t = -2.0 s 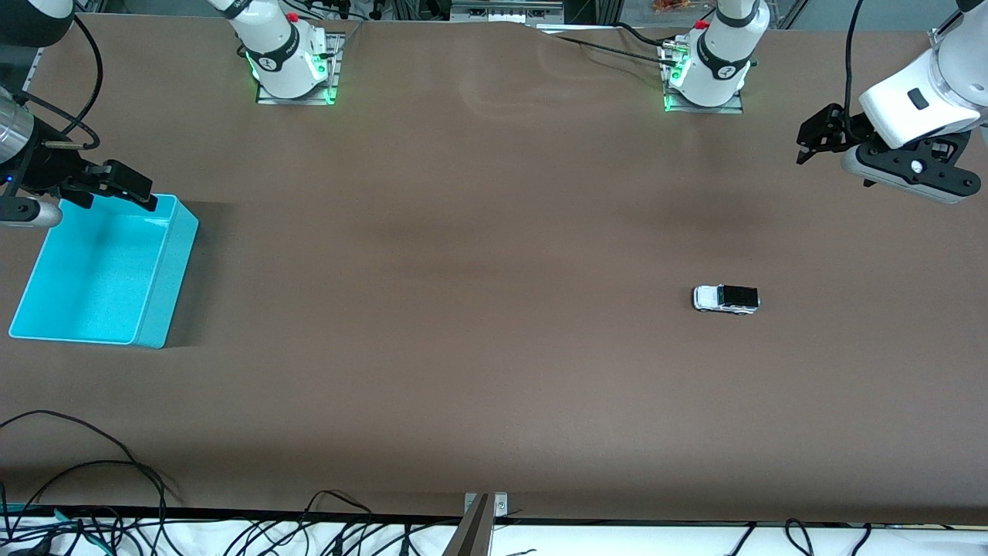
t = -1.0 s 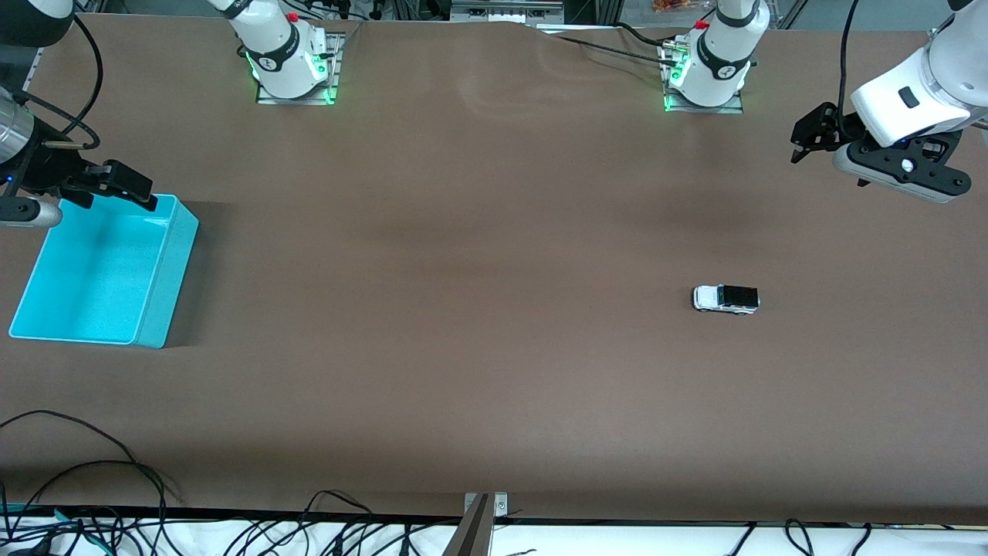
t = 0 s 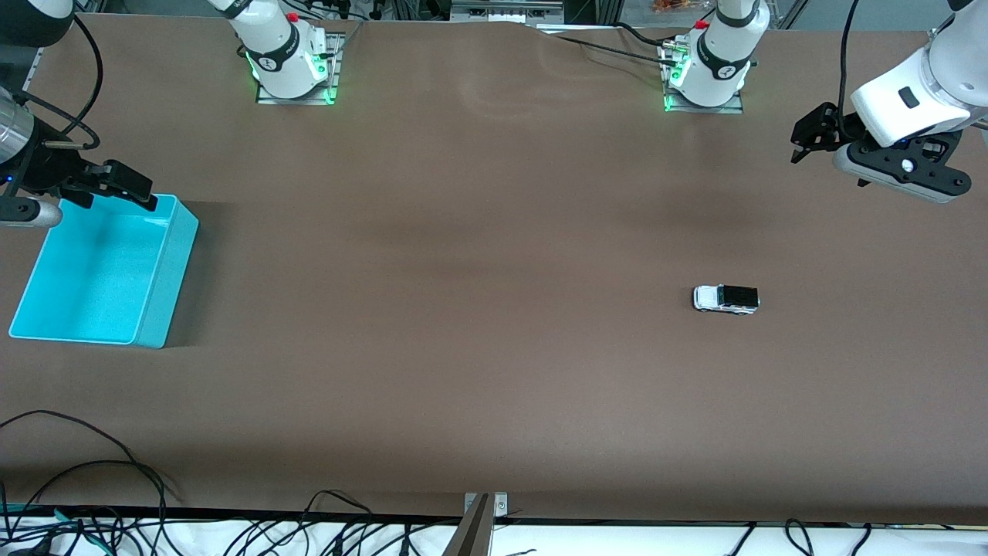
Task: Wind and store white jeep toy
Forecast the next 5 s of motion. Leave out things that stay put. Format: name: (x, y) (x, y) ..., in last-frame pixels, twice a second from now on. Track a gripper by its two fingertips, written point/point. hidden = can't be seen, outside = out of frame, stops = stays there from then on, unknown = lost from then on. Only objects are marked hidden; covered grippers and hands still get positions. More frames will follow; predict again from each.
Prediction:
robot's left gripper: (798, 157)/(859, 178) (798, 157)/(859, 178) (798, 157)/(859, 178) (799, 157)/(860, 178) (800, 158)/(862, 179) (802, 172)/(862, 193) (830, 204)/(883, 241) (822, 233)/(866, 272) (810, 241)/(849, 280) (781, 252)/(806, 293) (754, 267)/(766, 308)

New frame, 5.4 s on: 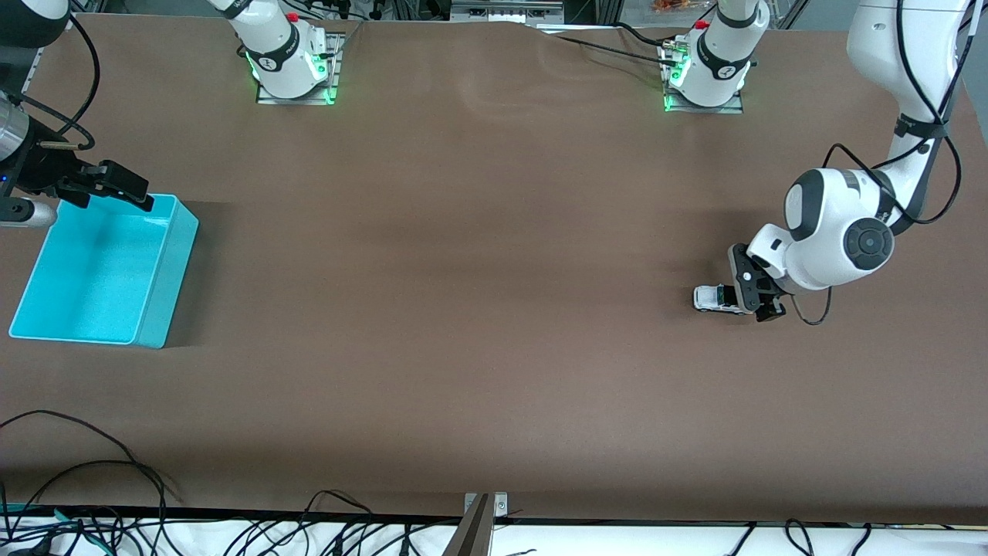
white jeep toy: (726, 298) (725, 297) (725, 296) (724, 295) (733, 295) (775, 294) (817, 292) (826, 292) (804, 290) (749, 289) (662, 287)
robot's left gripper: (741, 268)/(749, 308) (731, 273)/(735, 312) (727, 277)/(730, 310) (726, 285)/(728, 305) (736, 285)/(738, 306) (795, 283)/(798, 304) (825, 282)/(829, 302) (833, 281)/(836, 302) (841, 271)/(845, 310) (864, 258)/(878, 300) (853, 236)/(892, 275)

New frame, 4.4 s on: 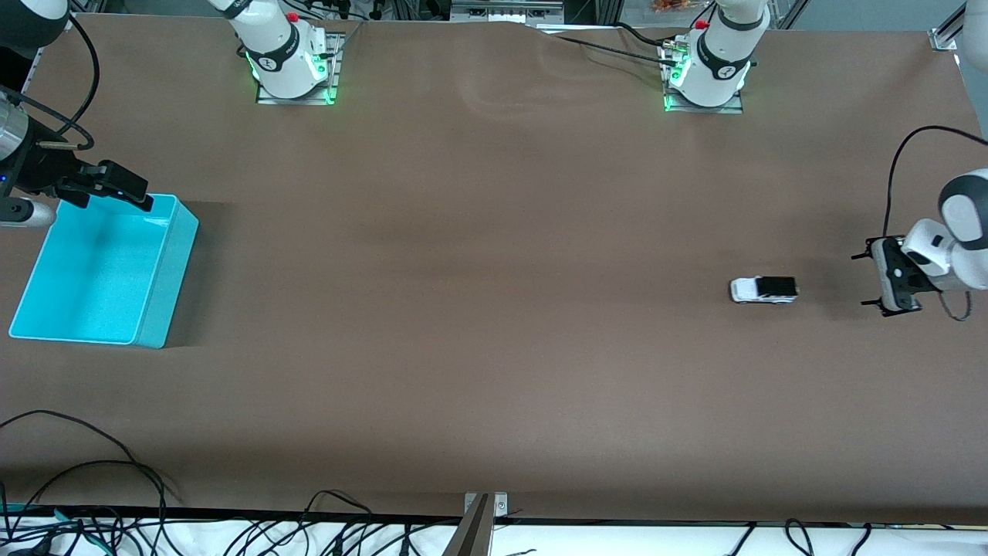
white jeep toy: (764, 289) (682, 287) (575, 288) (468, 289) (377, 290) (291, 292) (218, 294) (204, 295) stops
robot's left gripper: (858, 259)/(868, 301) (861, 239)/(896, 280) (813, 215)/(862, 244) (795, 193)/(853, 203) (803, 196)/(861, 201) (804, 196)/(864, 201) (794, 194)/(853, 201) (790, 193)/(850, 200) (790, 193)/(850, 200) (794, 194)/(854, 200) (798, 195)/(858, 201)
robot's right gripper: (88, 202)/(147, 206) (88, 202)/(147, 206) (88, 202)/(147, 206) (88, 202)/(147, 206) (88, 202)/(147, 206) (88, 202)/(146, 206) (84, 202)/(143, 205) (90, 206)/(148, 208) (106, 227)/(162, 209) (125, 265)/(167, 230) (149, 309)/(172, 265)

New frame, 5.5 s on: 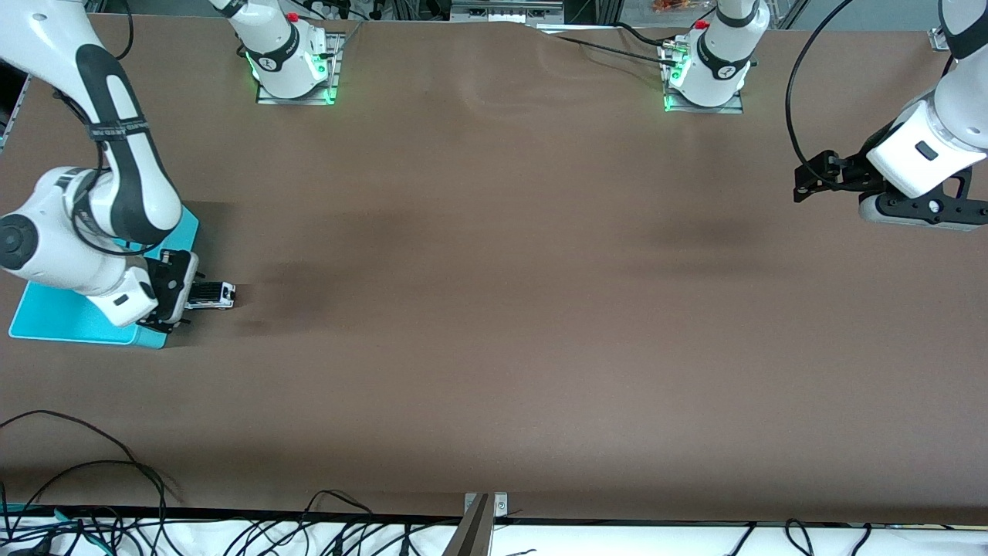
white jeep toy: (204, 295) (204, 295) (204, 297) (205, 299) (182, 295) (132, 274) (88, 249) (96, 243) (112, 242) (123, 242) (127, 241)
robot's right gripper: (186, 320)/(199, 278) (194, 317)/(205, 279) (201, 312)/(207, 288) (204, 311)/(210, 290) (180, 309)/(187, 285) (121, 285)/(130, 260) (80, 261)/(89, 236) (91, 253)/(99, 231) (110, 252)/(117, 231) (120, 251)/(127, 231) (117, 256)/(127, 225)

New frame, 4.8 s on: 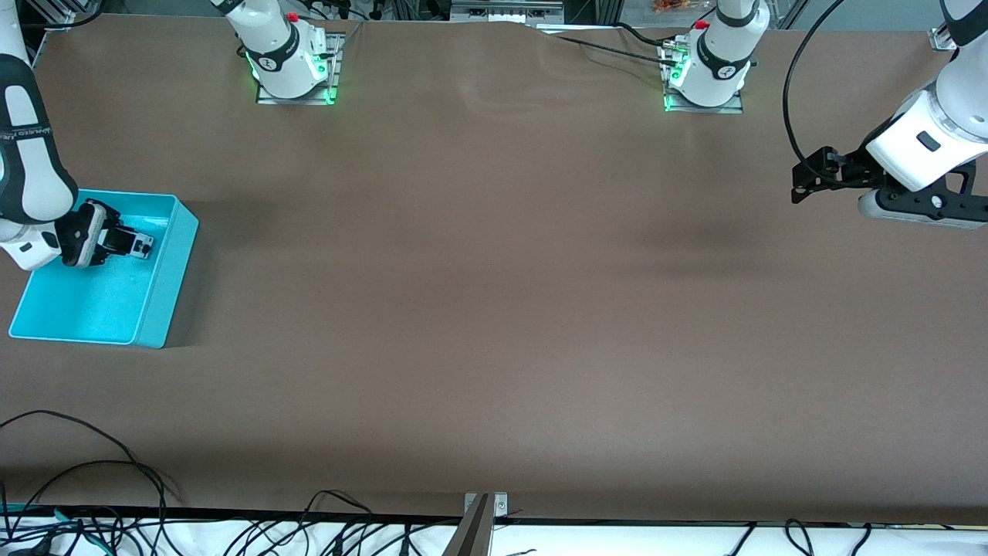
robot's right gripper: (121, 251)/(129, 229) (107, 258)/(118, 219) (62, 248)/(77, 206) (27, 242)/(57, 202) (47, 234)/(96, 211) (57, 215)/(116, 212) (62, 215)/(121, 219) (75, 189)/(135, 195) stops

